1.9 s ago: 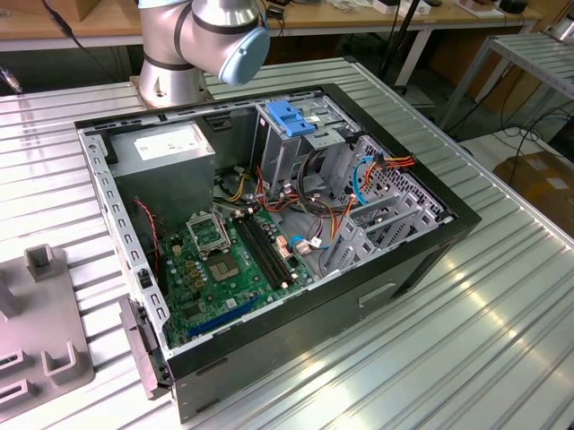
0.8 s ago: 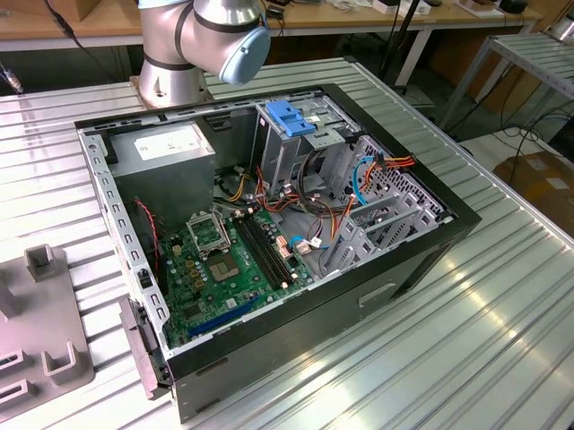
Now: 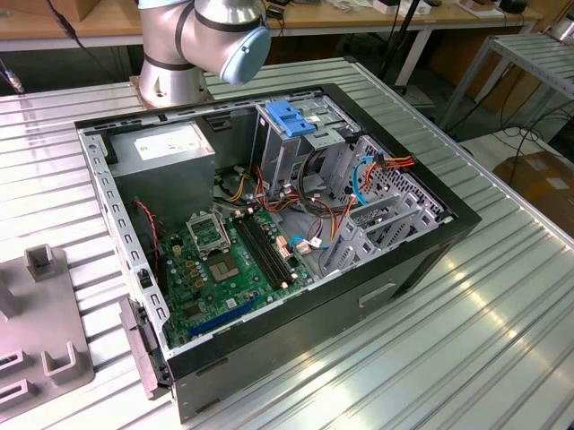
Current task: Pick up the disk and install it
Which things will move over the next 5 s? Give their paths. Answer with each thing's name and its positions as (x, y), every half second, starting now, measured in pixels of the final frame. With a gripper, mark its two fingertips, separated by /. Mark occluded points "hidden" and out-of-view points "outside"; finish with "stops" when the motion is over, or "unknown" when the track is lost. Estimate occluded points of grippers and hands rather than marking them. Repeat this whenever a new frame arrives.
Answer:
hard disk in blue caddy: hidden hidden hidden hidden (2, 124) (5, 109) (10, 93) (14, 82) (18, 75) (22, 71) (27, 68)

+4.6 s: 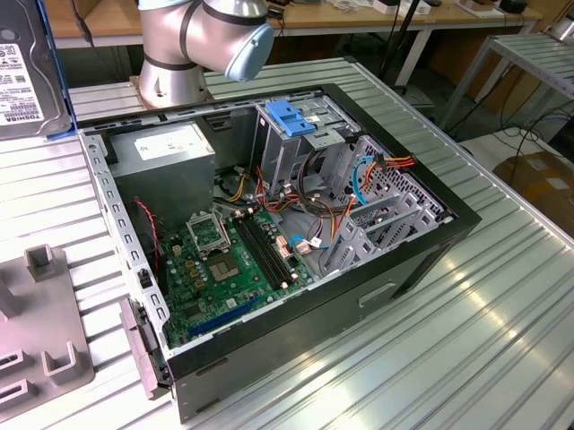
hard disk in blue caddy: (23, 70) (28, 68) (33, 65) (40, 64) (47, 64) (60, 62) (75, 61) (92, 59) (106, 59) (118, 59) (130, 60)
gripper: outside outside outside outside outside outside/(3, 35) (23, 18)/(27, 34) (47, 17)/(52, 32) (62, 16)/(68, 32) (75, 18)/(82, 33) (90, 21)/(97, 36)

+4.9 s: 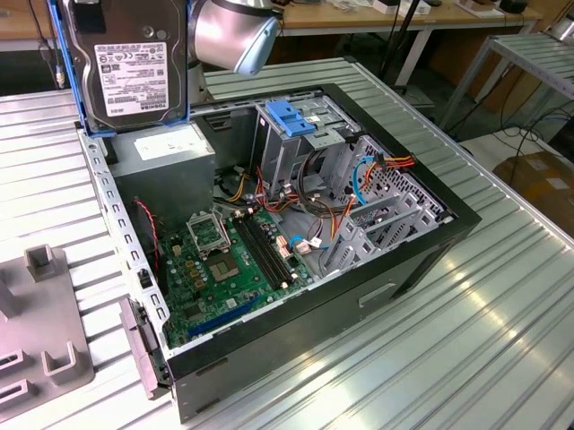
hard disk in blue caddy: (128, 60) (137, 60) (145, 61) (153, 61) (161, 62) (167, 62) (173, 62) (177, 62) (179, 63) stops
gripper: (86, 20)/(93, 35) (96, 22)/(104, 38) (105, 24)/(113, 39) (116, 24)/(124, 39) (126, 25)/(135, 40) (140, 25)/(149, 40) (143, 25)/(152, 40) (143, 25)/(153, 40) (144, 25)/(153, 40) (145, 27)/(154, 42) (148, 30)/(157, 45)

